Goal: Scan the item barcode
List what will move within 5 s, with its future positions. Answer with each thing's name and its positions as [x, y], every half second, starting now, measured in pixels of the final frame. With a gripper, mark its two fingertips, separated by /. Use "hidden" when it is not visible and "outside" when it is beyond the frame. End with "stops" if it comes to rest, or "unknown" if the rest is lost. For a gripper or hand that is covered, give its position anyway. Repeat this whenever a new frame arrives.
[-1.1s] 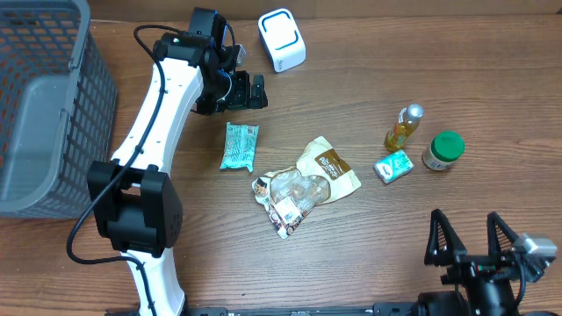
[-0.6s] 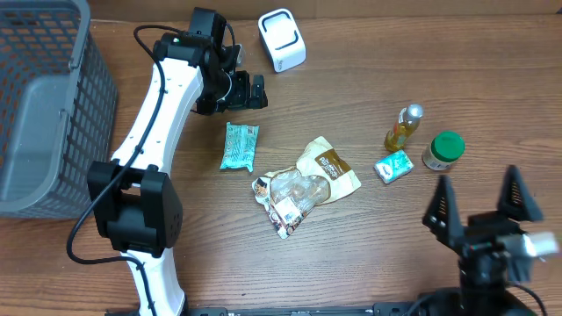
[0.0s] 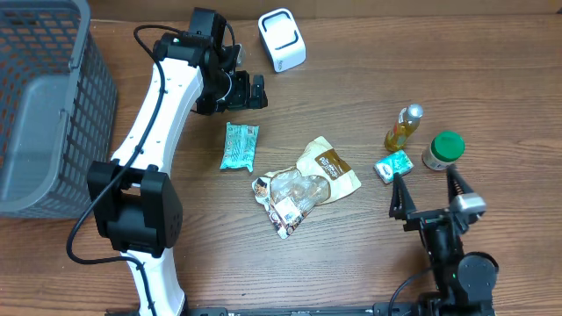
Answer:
robot's left gripper: [226, 108]/[265, 103] [226, 108]/[265, 103] [226, 108]/[265, 103] [191, 82]/[239, 79] [164, 109]/[215, 107] [140, 135]/[189, 131] [128, 161]/[178, 159] [136, 175]/[183, 173] [147, 187]/[190, 182] stops

